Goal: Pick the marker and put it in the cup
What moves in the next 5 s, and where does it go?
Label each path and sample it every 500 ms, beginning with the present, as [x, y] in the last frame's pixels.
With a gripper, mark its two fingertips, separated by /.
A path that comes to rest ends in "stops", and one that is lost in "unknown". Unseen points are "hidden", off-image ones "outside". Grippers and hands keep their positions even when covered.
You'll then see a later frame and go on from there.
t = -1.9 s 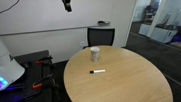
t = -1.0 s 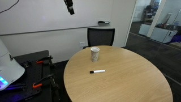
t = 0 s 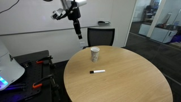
gripper: [81, 39]/[80, 33] [82, 49]/[82, 43] [84, 55]/[83, 49] [84, 55]/[83, 49] [84, 59]/[83, 52] [90, 64]/[88, 58] [94, 69]/[93, 62] [97, 71]/[95, 65] [99, 73]/[97, 67] [101, 74]/[99, 68] [101, 73]/[100, 70]

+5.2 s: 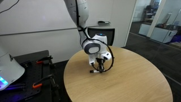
white marker with black cap: [97, 71] [98, 68] [99, 61] [98, 55] [99, 55] [105, 52] [105, 49] [105, 49] [104, 47] [102, 44] [102, 43]
gripper: [101, 72]/[101, 71] [102, 70]/[102, 68] [103, 63]/[102, 62] [103, 56]/[102, 55] [103, 57]/[103, 56] [110, 53]/[109, 52] [111, 50]/[109, 49] [110, 50]/[108, 48] [107, 48]/[105, 47] [104, 45]/[102, 44] [102, 43]/[101, 41]

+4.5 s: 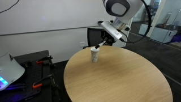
white marker with black cap: [102, 44] [102, 43] [101, 41] [101, 40] [99, 39] [97, 39] [96, 38] [95, 38] [94, 39] [94, 40] [94, 42]
gripper: [104, 45]/[102, 43] [102, 42]/[101, 41] [102, 40]/[100, 39] [102, 40]/[101, 38] [101, 39]/[99, 38] [98, 35]/[96, 35] [98, 35]/[96, 34] [96, 35]/[94, 35] [94, 36]/[93, 36] [94, 37]/[92, 37] [94, 39]/[93, 39]

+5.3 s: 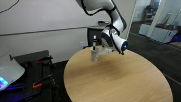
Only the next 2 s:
gripper: [95, 40]/[93, 40] [97, 41]/[95, 41] [101, 40]/[94, 40] [103, 37]/[96, 37] [104, 31]/[96, 32]

